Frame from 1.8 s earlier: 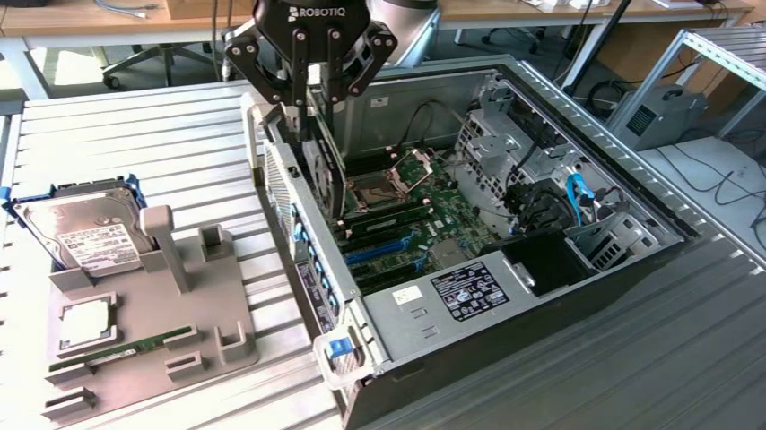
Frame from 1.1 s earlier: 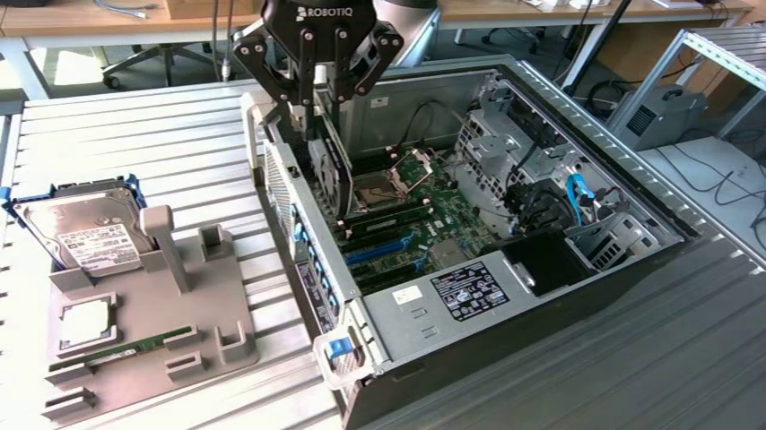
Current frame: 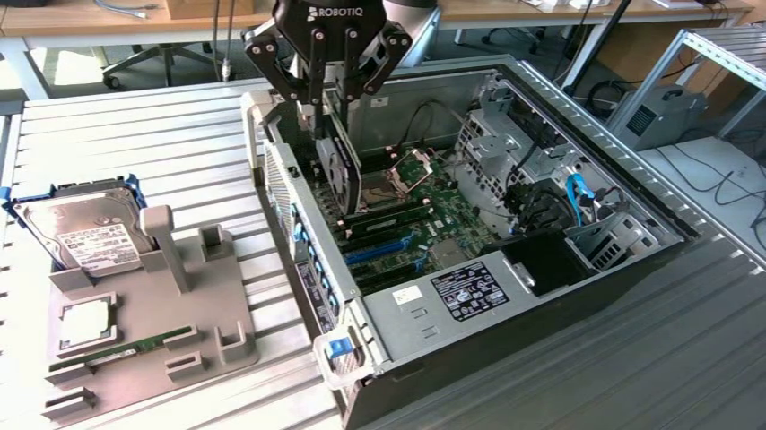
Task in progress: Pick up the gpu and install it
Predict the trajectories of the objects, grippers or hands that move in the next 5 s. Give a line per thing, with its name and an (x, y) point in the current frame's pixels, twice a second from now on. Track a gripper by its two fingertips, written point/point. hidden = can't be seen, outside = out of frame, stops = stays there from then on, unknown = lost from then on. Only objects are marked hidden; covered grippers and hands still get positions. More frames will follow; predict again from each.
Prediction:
graphics card with fan: (337, 159) (344, 158) (349, 157) (353, 156) (356, 156) (358, 156) (361, 156) (363, 156) (366, 155) stops
gripper: (339, 131)/(321, 134) (343, 131)/(326, 133) (349, 130)/(332, 133) (353, 130)/(336, 132) (356, 130)/(339, 132) (359, 130)/(342, 132) (361, 129)/(345, 132) (364, 129)/(348, 132) (366, 129)/(350, 131) stops

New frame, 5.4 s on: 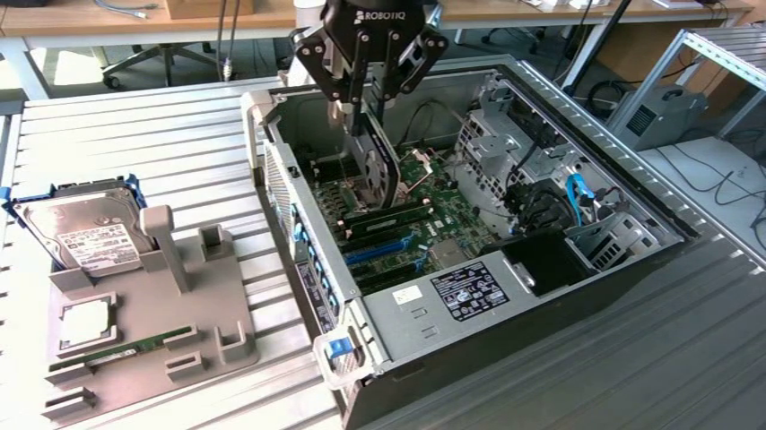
graphics card with fan: (373, 155) (376, 155) (379, 154) (383, 154) (386, 154) (389, 153) (392, 153) (394, 153) (397, 152) stops
gripper: (373, 129)/(356, 131) (375, 129)/(359, 131) (378, 128)/(362, 131) (381, 128)/(365, 130) (384, 128)/(368, 130) (387, 128)/(371, 130) (389, 128)/(374, 130) (391, 127)/(376, 130) (394, 127)/(378, 130) stops

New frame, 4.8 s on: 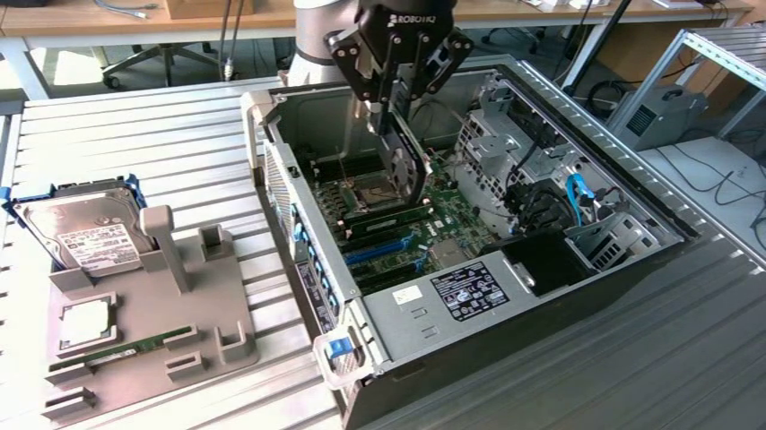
graphics card with fan: (401, 152) (403, 152) (405, 152) (406, 151) (408, 150) (411, 150) (414, 150) (416, 150) (418, 150) stops
gripper: (397, 127)/(382, 129) (399, 127)/(384, 129) (401, 127)/(386, 129) (403, 127)/(388, 129) (405, 127)/(390, 129) (408, 127)/(393, 129) (410, 127)/(395, 129) (412, 126)/(397, 129) (414, 126)/(399, 129) stops

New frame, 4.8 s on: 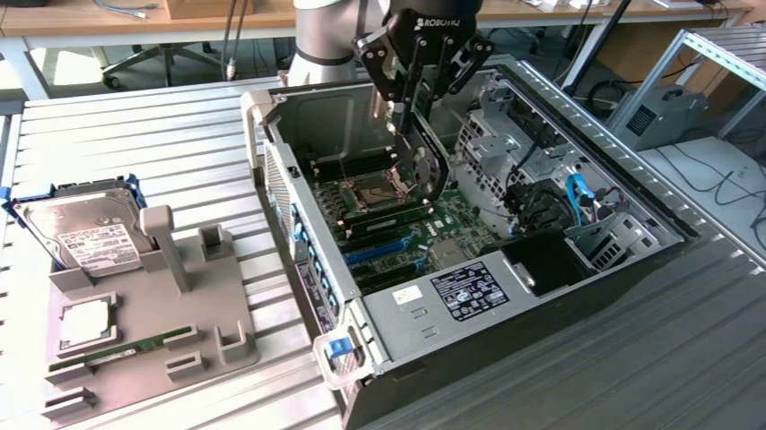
graphics card with fan: (423, 150) (425, 150) (427, 150) (430, 150) (436, 149) (447, 149) (449, 149) (450, 149) (452, 149) stops
gripper: (418, 126)/(403, 128) (420, 126)/(405, 128) (422, 126)/(408, 128) (424, 126)/(410, 128) (431, 126)/(417, 128) (443, 127)/(429, 129) (444, 128)/(431, 130) (446, 129)/(432, 131) (448, 129)/(434, 131) stops

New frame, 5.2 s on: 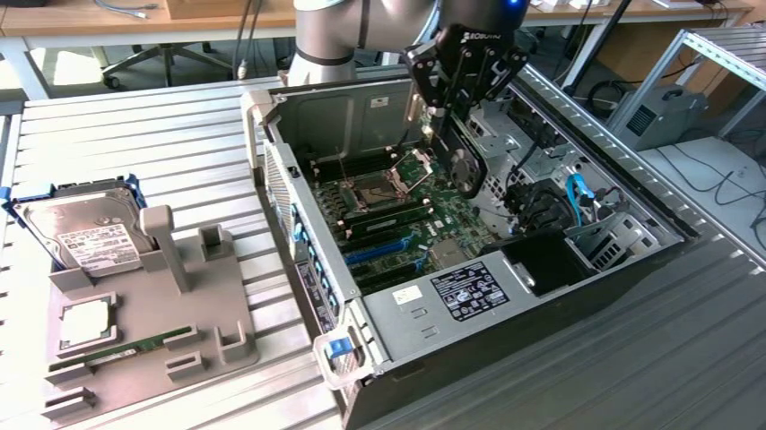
graphics card with fan: (457, 149) (457, 147) (453, 143) (449, 138) (446, 133) (445, 131) (445, 130) (445, 130) (446, 129) (449, 131) (451, 134)
gripper: (454, 129)/(441, 131) (453, 128)/(440, 130) (450, 124)/(437, 126) (446, 119)/(433, 121) (443, 114)/(430, 116) (442, 113)/(430, 115) (442, 113)/(429, 115) (441, 112)/(429, 114) (442, 112)/(430, 114) (444, 112)/(432, 114) (452, 113)/(440, 115)

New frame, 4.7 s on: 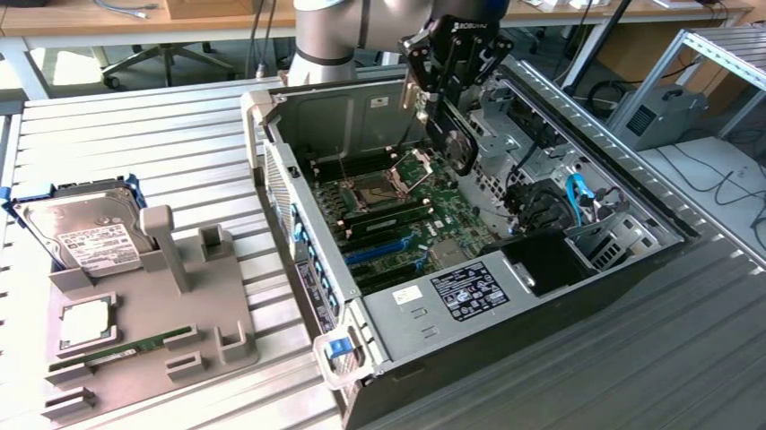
graphics card with fan: (450, 131) (452, 135) (454, 139) (456, 142) (457, 146) (458, 150) stops
gripper: (447, 113)/(435, 115) (455, 113)/(443, 115) (454, 117)/(442, 119) (454, 124)/(443, 126) (455, 129)/(444, 131) (456, 132)/(444, 134) (456, 134)/(444, 136) stops

